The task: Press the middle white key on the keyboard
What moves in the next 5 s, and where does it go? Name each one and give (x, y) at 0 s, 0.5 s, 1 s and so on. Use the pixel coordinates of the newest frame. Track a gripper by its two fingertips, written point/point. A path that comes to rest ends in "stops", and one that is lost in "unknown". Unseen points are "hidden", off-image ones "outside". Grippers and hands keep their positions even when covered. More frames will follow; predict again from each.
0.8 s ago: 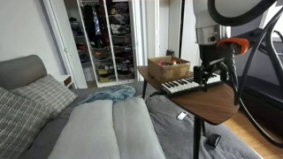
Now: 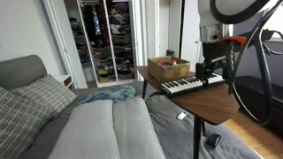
gripper: (224, 79)/(206, 87) (219, 75)/(202, 81) (211, 77)/(202, 79) (204, 79)/(203, 79) (201, 81)/(201, 81) (201, 82)/(201, 82) (201, 84)/(200, 84) (201, 84)/(200, 84) (200, 82)/(200, 82) (203, 75)/(198, 76) (207, 69)/(196, 72)

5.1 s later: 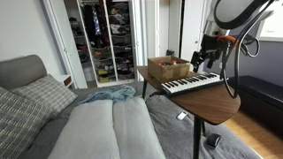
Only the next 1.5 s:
gripper: (208, 68)/(195, 72) (209, 66)/(195, 70) (212, 65)/(197, 69) (219, 61)/(202, 65)

